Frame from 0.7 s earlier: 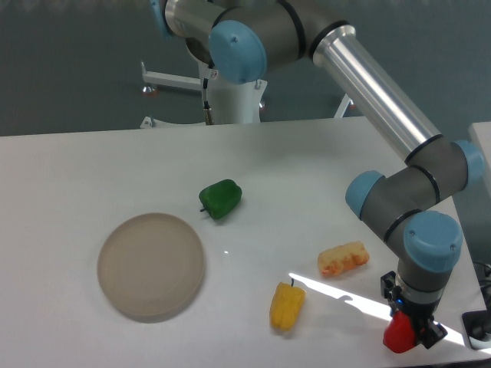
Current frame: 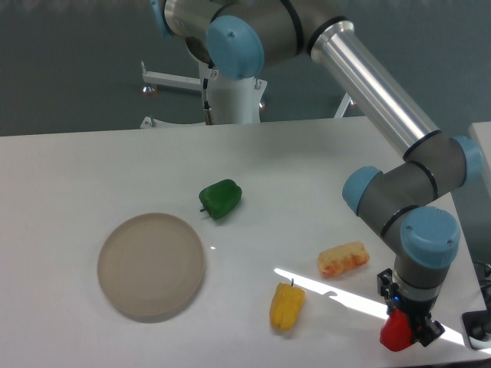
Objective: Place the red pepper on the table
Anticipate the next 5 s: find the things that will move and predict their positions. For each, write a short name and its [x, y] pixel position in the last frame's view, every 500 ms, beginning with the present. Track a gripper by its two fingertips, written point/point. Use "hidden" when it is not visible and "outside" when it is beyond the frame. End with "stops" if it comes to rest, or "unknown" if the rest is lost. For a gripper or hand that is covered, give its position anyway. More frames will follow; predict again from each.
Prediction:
red pepper: [397, 330] [380, 280] [363, 230] [351, 206] [341, 203] [331, 199] [327, 200] [324, 201] [323, 202] stops
gripper: [414, 338]/[394, 316] [385, 310]/[366, 287] [375, 247]/[358, 226] [355, 194]/[340, 175] [348, 203]/[336, 184] [341, 206]/[330, 186] [338, 207]/[327, 187] [336, 208]/[325, 188] [335, 208]/[324, 188] stops

